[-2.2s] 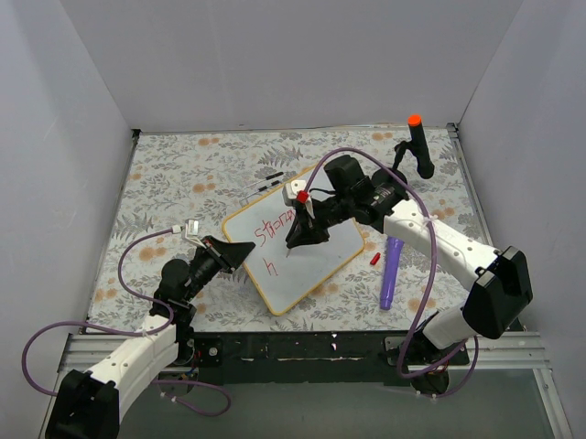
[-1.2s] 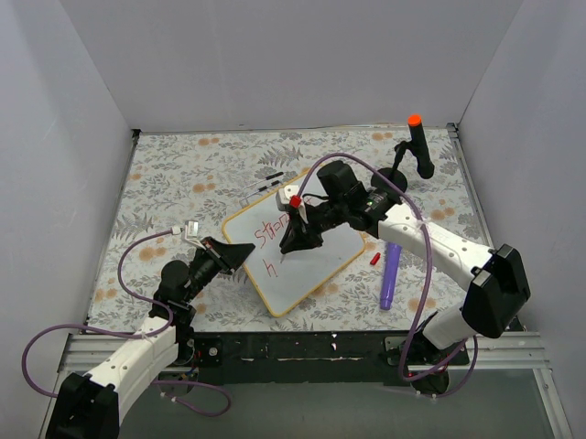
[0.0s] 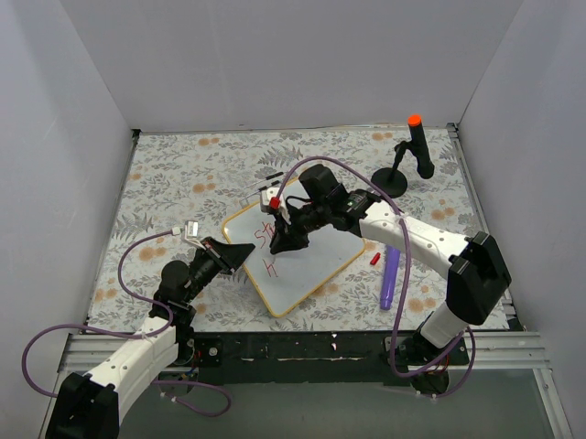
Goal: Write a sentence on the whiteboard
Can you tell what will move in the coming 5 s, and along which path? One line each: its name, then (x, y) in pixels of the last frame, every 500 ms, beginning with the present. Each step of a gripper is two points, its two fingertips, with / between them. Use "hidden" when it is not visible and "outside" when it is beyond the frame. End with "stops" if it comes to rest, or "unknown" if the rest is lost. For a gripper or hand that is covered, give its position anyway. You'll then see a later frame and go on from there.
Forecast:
red and white marker: (276, 231) (276, 231) (276, 232) (276, 232) (275, 233) (276, 230) (276, 227) (274, 228) (276, 234) (283, 227) (289, 216)
robot's right gripper: (269, 251)/(269, 249) (271, 252)/(270, 250) (271, 253)/(270, 250) (271, 253)/(270, 251) (271, 252)/(271, 249) (274, 248)/(274, 246) (272, 244)/(272, 242) (270, 249)/(270, 246) (274, 257)/(273, 255) (279, 248)/(279, 246) (284, 234)/(284, 232)

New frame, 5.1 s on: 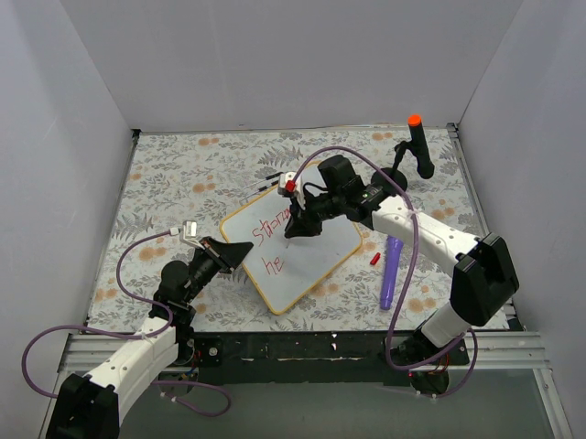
red and white marker: (289, 215) (286, 219) (284, 220) (283, 223) (284, 225) (286, 223) (287, 222) (289, 224) (293, 222) (314, 211) (318, 213)
robot's right gripper: (284, 235)/(284, 232) (282, 238)/(282, 236) (279, 241)/(279, 239) (278, 245)/(278, 243) (280, 248)/(280, 246) (284, 245)/(284, 243) (282, 238)/(282, 236) (283, 241)/(284, 239) (290, 244)/(291, 243) (303, 230)/(303, 228) (308, 232)/(308, 230)

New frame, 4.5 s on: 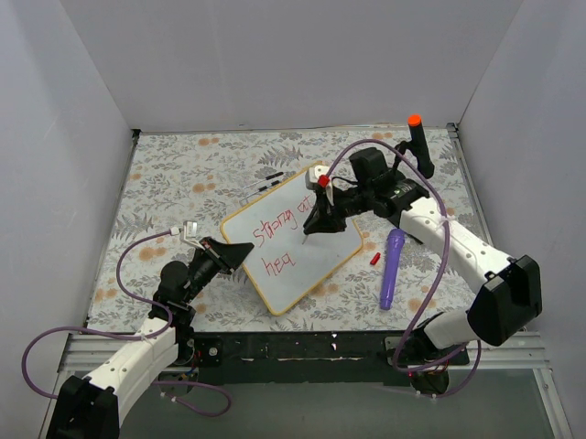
red and white marker: (314, 211) (318, 213) (311, 216) (294, 223) (291, 220) (293, 225) (292, 223) (292, 220) (293, 218) (295, 216) (297, 214)
robot's right gripper: (303, 230)/(302, 228) (308, 232)/(308, 230) (300, 236)/(300, 234) (288, 240)/(288, 238) (286, 238)/(286, 236) (288, 244)/(288, 242) (288, 242)/(288, 240) (288, 238)/(288, 236) (289, 234)/(289, 232) (289, 235)/(289, 233) (294, 230)/(294, 228)

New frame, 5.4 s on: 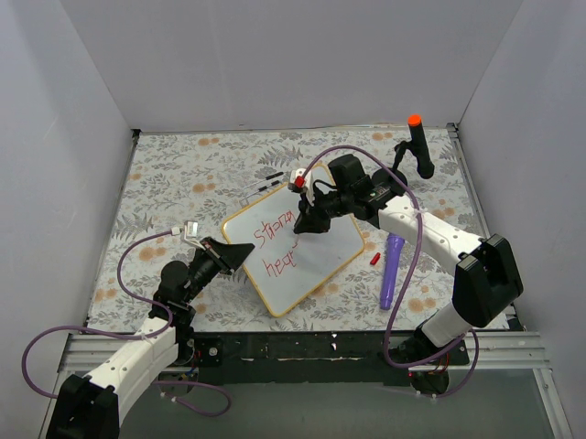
red and white marker: (299, 212) (298, 211) (301, 218) (305, 209) (326, 204) (334, 209) (333, 216) (333, 215) (332, 214) (332, 210) (331, 206)
robot's right gripper: (293, 230)/(293, 228) (292, 229)/(292, 227) (295, 240)/(295, 238) (300, 230)/(300, 228) (313, 219)/(313, 216) (320, 231)/(320, 228) (319, 233)/(319, 231) (318, 234)/(318, 232) (319, 230)/(319, 228) (319, 227)/(319, 225) (317, 221)/(317, 218)

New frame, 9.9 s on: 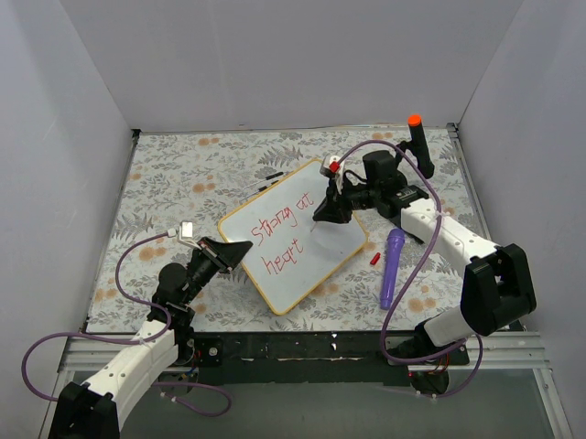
red and white marker: (323, 198) (321, 201) (320, 204) (321, 204) (322, 199) (324, 202) (327, 201) (332, 200) (335, 199) (335, 197) (330, 195)

